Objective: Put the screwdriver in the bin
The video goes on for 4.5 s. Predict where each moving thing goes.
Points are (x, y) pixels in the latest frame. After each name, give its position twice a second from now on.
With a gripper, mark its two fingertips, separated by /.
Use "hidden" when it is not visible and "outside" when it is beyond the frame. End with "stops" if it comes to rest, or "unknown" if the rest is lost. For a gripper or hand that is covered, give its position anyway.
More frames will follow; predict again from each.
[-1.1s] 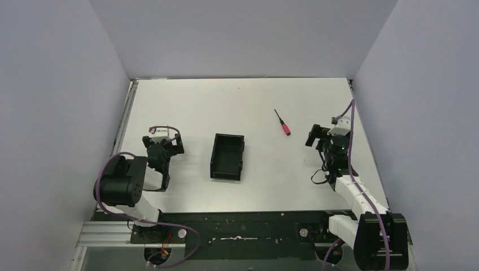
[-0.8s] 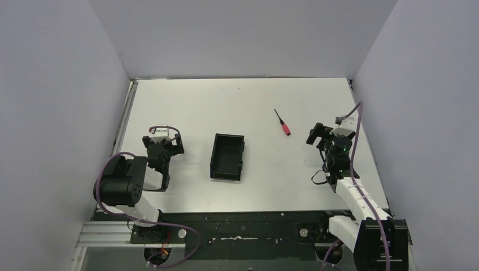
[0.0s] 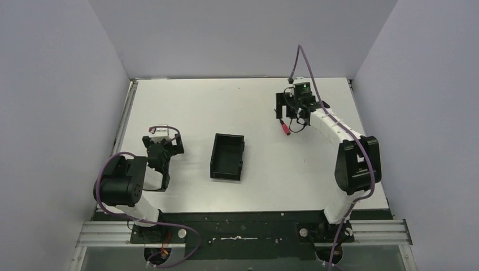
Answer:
red-handled screwdriver: (283, 123) (283, 123) (276, 120) (263, 117) (231, 149) (225, 161) (228, 161) stops
right gripper: (278, 118)/(292, 118) (279, 126)/(288, 124) (274, 125)/(280, 124) (261, 122)/(267, 122) (231, 154)/(236, 153) (225, 165)/(230, 163) (224, 165)/(232, 162) (242, 155)/(255, 153) (282, 135)/(295, 137) (305, 124)/(318, 127)

